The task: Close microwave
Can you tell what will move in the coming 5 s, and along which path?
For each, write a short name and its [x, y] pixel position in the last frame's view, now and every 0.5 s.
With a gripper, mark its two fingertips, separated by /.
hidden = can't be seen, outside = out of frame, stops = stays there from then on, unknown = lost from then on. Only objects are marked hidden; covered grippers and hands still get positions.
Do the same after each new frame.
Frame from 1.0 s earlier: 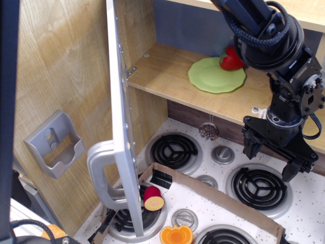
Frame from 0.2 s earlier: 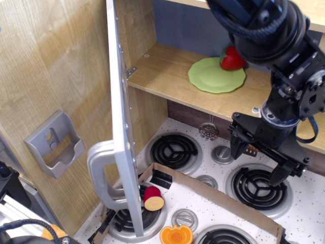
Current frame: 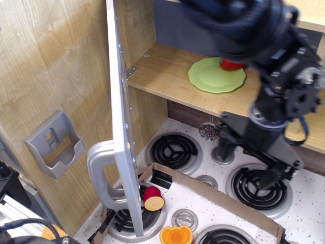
grey microwave door: [122, 108] [122, 108] [122, 108] [122, 108] [122, 108] [124, 107] [137, 105] [165, 96] [194, 82] [204, 72] [210, 63]
black robot gripper: [223, 159]/[264, 189] [184, 129]/[228, 162] [152, 91]/[196, 128] [103, 74]/[145, 113] [49, 91]/[88, 130] [44, 103]/[80, 140] [74, 104]/[109, 135] [128, 99]/[161, 127] [177, 89]/[212, 116] [202, 74]/[235, 99] [219, 59]/[251, 84]

